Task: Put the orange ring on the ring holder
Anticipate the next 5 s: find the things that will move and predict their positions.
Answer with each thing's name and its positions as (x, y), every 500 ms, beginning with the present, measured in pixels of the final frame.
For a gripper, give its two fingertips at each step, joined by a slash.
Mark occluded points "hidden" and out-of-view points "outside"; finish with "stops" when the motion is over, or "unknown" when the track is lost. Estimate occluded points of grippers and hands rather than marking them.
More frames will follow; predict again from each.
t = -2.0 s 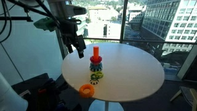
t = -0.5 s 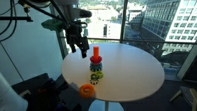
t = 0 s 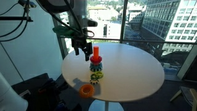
orange ring: (87, 91) (87, 91) (87, 91) (87, 91) (87, 91) (87, 91) (86, 91) (85, 90) (86, 88) (89, 79) (93, 68)
gripper: (87, 61)/(78, 56) (85, 68)/(77, 62) (84, 73)/(77, 66) (83, 75)/(76, 68) (85, 81)/(78, 73) (86, 86)/(79, 77) (85, 90)/(79, 81) (84, 90)/(80, 84) (84, 87)/(83, 84) (87, 78)/(85, 76) (91, 67)/(89, 66)

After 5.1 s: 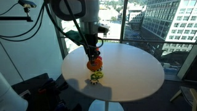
orange ring: (95, 64) (97, 54) (96, 46) (94, 43) (94, 44) (95, 44) (96, 43) (97, 44) (97, 45) (97, 45) (96, 44)
gripper: (92, 64)/(90, 63) (94, 53)/(93, 52) (93, 45)/(91, 44) (92, 44)/(90, 43) (92, 44)/(90, 43) (92, 44)/(90, 43) (93, 44)/(92, 43) (94, 44)/(93, 44) (95, 45)/(94, 44) (94, 45)/(92, 44) (94, 43)/(93, 42)

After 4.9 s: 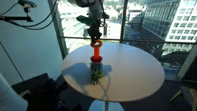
orange ring: (96, 44) (96, 43) (96, 44) (97, 45) (97, 46) (97, 50) (97, 56) stops
gripper: (94, 44)/(93, 43) (94, 43)/(92, 42) (93, 44)/(92, 43) (94, 45)/(93, 44) (95, 46)/(94, 45) (97, 46)/(93, 44) (98, 46)/(91, 42) (98, 43)/(90, 40) (95, 35)/(86, 34) (90, 26)/(82, 25) (86, 17)/(78, 18)

